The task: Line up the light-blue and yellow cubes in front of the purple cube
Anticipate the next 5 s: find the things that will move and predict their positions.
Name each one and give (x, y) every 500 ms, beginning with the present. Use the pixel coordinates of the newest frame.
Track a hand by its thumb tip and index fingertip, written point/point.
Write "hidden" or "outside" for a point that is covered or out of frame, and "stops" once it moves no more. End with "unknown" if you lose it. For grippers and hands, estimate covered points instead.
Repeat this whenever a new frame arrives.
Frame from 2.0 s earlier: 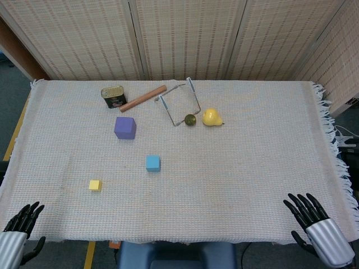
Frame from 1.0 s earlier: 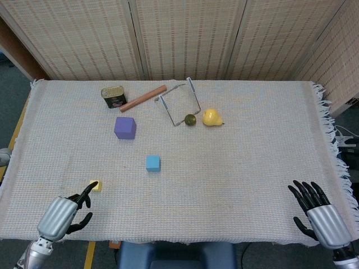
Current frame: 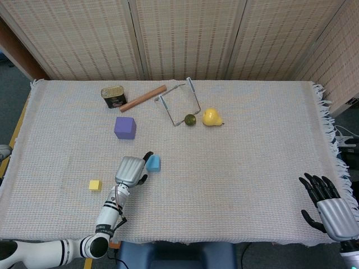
light-blue cube: (153, 164) (153, 164) (148, 159) (128, 149) (127, 146) (126, 146) (125, 146) (125, 146) (126, 141) stops
left robot hand: (146, 175)/(153, 152) (149, 171)/(153, 154) (143, 165)/(147, 150) (124, 155)/(128, 140) (122, 152)/(126, 137) (122, 152)/(127, 136) (123, 165)/(132, 154) (117, 168)/(125, 152) (117, 163)/(125, 148) (118, 164)/(126, 149) (114, 180)/(122, 162)
right robot hand: (302, 210)/(299, 178) (302, 210)/(298, 178) (302, 212)/(298, 179) (300, 213)/(295, 180) (300, 213)/(296, 180) (300, 214)/(296, 182) (299, 215)/(294, 183) (301, 215)/(296, 182) (301, 215)/(297, 182) (301, 215)/(296, 182) (299, 217)/(293, 185)

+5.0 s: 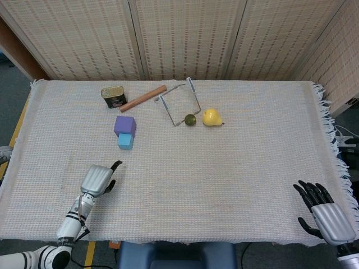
yellow cube: hidden (95, 186) (96, 187) (110, 175) (124, 164) (126, 158) (126, 156) (126, 156) (125, 156) (126, 153) (126, 152)
left robot hand: (114, 180)/(122, 162) (98, 190)/(103, 173) (93, 192)/(96, 180) (106, 180)/(109, 168) (121, 168)/(124, 156) (122, 162)/(126, 151) (122, 162)/(126, 149) (121, 165)/(126, 153) (120, 170)/(125, 159) (119, 168)/(125, 157) (119, 167)/(125, 156)

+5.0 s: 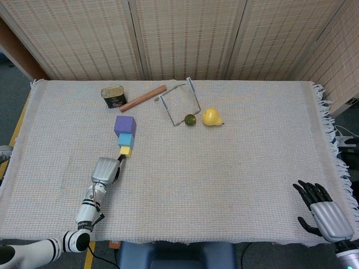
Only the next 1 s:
left robot hand: (119, 167)/(125, 156) (121, 175)/(128, 163) (86, 206)/(92, 186)
right robot hand: (298, 217)/(293, 184) (298, 221)/(292, 187) (300, 226)/(293, 192)

